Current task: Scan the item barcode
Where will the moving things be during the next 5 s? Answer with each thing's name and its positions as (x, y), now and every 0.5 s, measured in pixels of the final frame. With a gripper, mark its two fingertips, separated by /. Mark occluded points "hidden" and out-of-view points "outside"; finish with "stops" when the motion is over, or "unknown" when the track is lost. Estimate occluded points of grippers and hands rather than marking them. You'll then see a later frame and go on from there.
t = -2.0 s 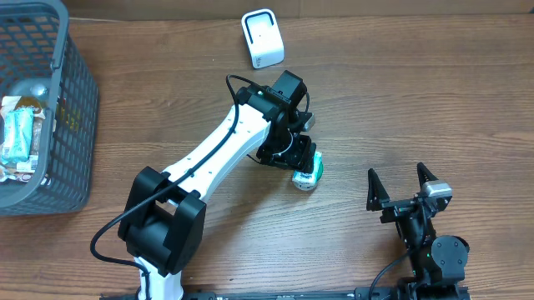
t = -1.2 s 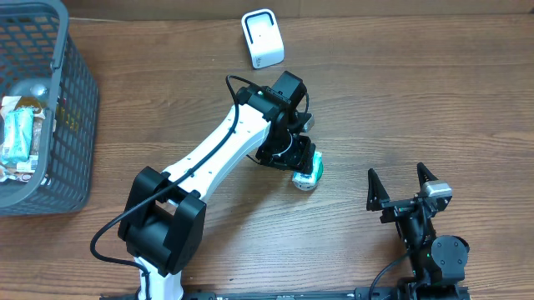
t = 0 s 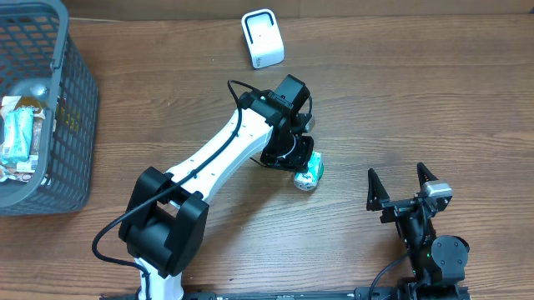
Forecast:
small teal tissue pack: (309, 170) (305, 160) (287, 145) (251, 143) hidden (219, 158) (219, 161) (219, 164) (215, 166) (211, 167) (209, 169)
robot's left gripper: (303, 170)/(304, 170) (304, 162)/(305, 162) (288, 149)/(288, 149) (240, 137)/(241, 137) (225, 158)/(225, 158) (219, 163)/(219, 163) (216, 169)/(217, 169) (217, 168)/(222, 170) (218, 164)/(229, 167) (203, 156)/(215, 155) (197, 165)/(210, 164)

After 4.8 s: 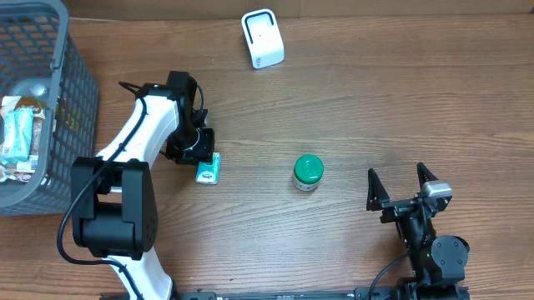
small teal tissue pack: (209, 168) (210, 169) (210, 169) hidden (227, 160) (220, 166) (216, 168) stops
robot's left gripper: (199, 163)/(211, 163) (196, 166)/(212, 165) (205, 169)/(206, 169) (220, 155)/(221, 156) (227, 156)/(228, 156) (223, 161)/(223, 161) (221, 170)/(223, 171) (216, 168)/(231, 174) (188, 143)/(218, 141) (185, 155)/(203, 154) (209, 169)/(213, 168)

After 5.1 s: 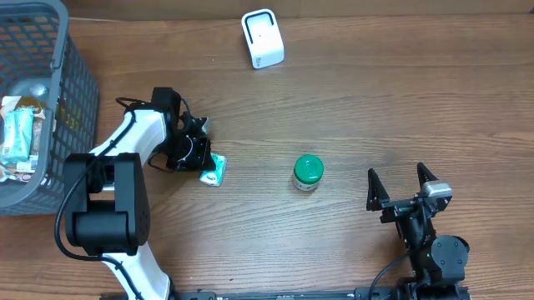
small teal tissue pack: (214, 170) (222, 167) (230, 164) (236, 167) (236, 169) (236, 172) (234, 172) (235, 172) (236, 172) (242, 172) (265, 176)
robot's left gripper: (210, 169)/(213, 168) (213, 150)/(216, 151) (230, 160)/(231, 161) (234, 168)/(235, 169) (222, 160)/(247, 175) (214, 148)/(247, 159) (226, 167)/(246, 177) (230, 168)/(245, 175) (236, 170)/(244, 173) (242, 170)/(247, 171) (266, 175)/(270, 175)

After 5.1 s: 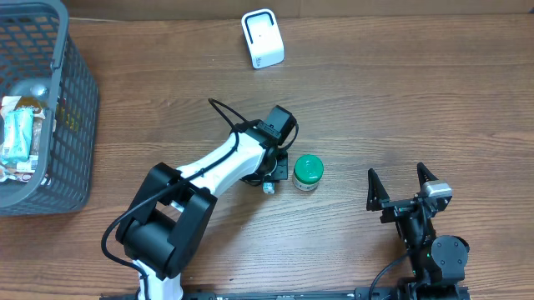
yellow bottle with silver cap: (55, 107) (55, 107) (55, 107) (55, 107) (55, 107) (55, 107) (53, 101) (47, 88) (41, 75) (57, 49) (108, 37)
robot's left gripper: (268, 176)/(272, 176) (263, 176)/(276, 175) (258, 176)/(281, 175) (254, 162)/(281, 163) (160, 25)/(211, 28) outside/(27, 9) (2, 74)/(44, 52) (49, 108)/(73, 93) (46, 96)/(60, 88) outside (98, 38)/(120, 37)

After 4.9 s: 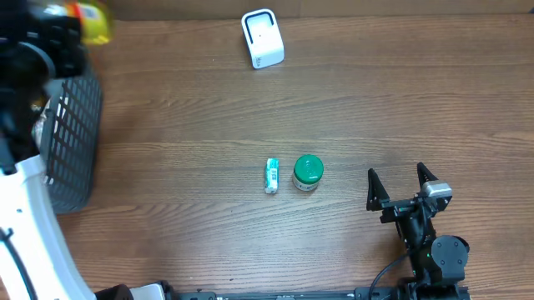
yellow bottle with silver cap: (81, 22) (216, 97) hidden hidden (270, 132) stops
robot's left gripper: (64, 33)/(87, 29) (214, 91)/(230, 97) (252, 119)/(267, 129) (261, 120)/(277, 133) (259, 104)/(290, 128) outside outside outside/(45, 126) (10, 140)/(53, 130) (10, 138)/(52, 128) (25, 145)/(43, 140)

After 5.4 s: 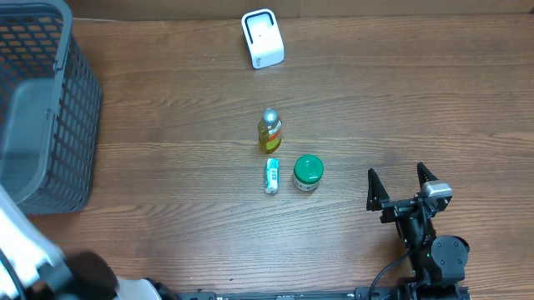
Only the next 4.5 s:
brown and cream snack bag: hidden (100, 57) (206, 140) (209, 152) stops
light teal flat wrapped packet: hidden hidden (194, 143) (204, 152) stops
robot's left gripper: outside (96, 64)/(114, 59) (191, 142)/(206, 140) (200, 158)/(224, 156) (189, 134)/(227, 130) (103, 128)/(143, 107) stops

